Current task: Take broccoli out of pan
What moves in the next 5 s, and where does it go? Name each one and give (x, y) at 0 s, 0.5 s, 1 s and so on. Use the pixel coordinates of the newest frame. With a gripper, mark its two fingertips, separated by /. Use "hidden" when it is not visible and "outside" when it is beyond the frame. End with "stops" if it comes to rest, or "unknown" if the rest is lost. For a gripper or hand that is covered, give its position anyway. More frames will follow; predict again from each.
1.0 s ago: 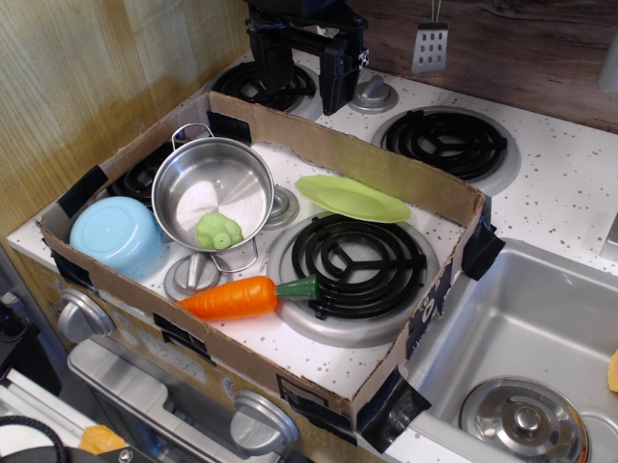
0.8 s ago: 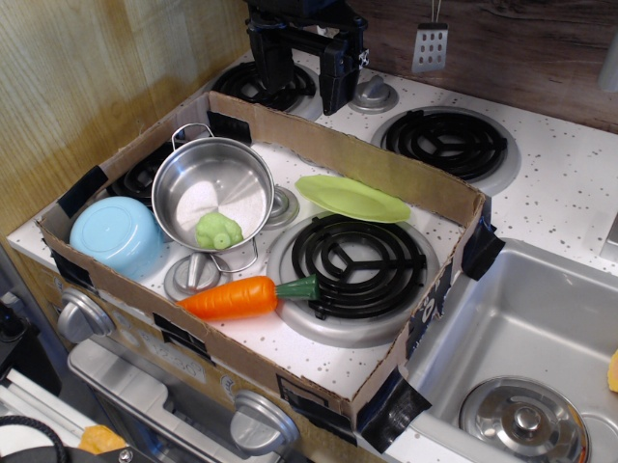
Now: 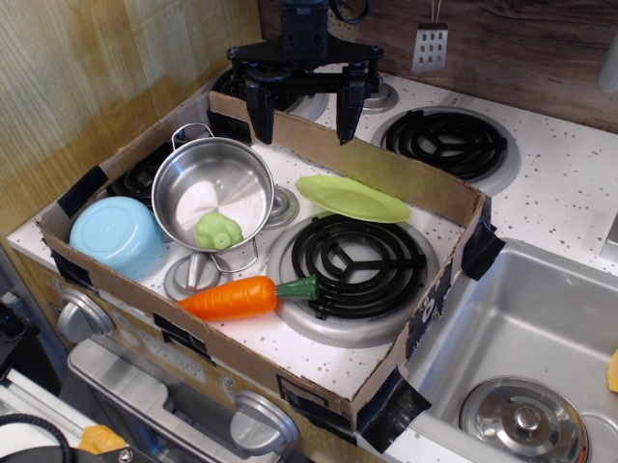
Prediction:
green toy broccoli: (218, 231) (218, 231) (218, 231) (218, 231) (218, 231) (220, 231) (221, 231) (214, 219) (199, 183) (329, 260) (401, 260)
black robot gripper: (267, 144)/(344, 144) (243, 157)/(318, 152) (202, 196)/(271, 184) (191, 218)/(259, 204) (187, 205)/(257, 192) (190, 223)/(253, 208) (192, 240)/(250, 225) (186, 226)/(240, 214) (170, 191)/(223, 181) (265, 170)/(313, 164) (353, 225)/(394, 207)

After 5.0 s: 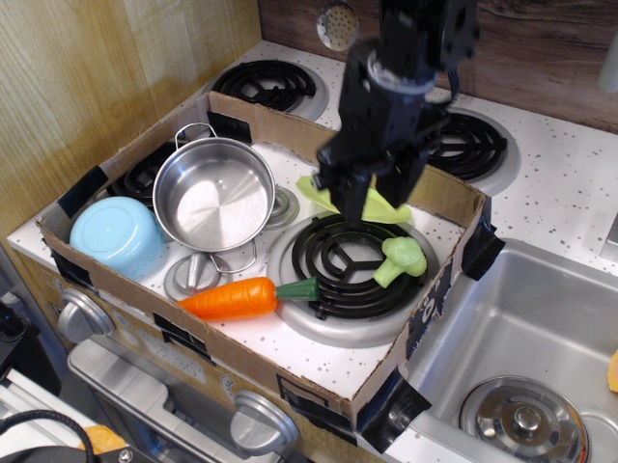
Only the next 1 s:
black robot gripper: (353, 225)/(394, 207) (365, 223)/(407, 209) (350, 210)/(416, 192)

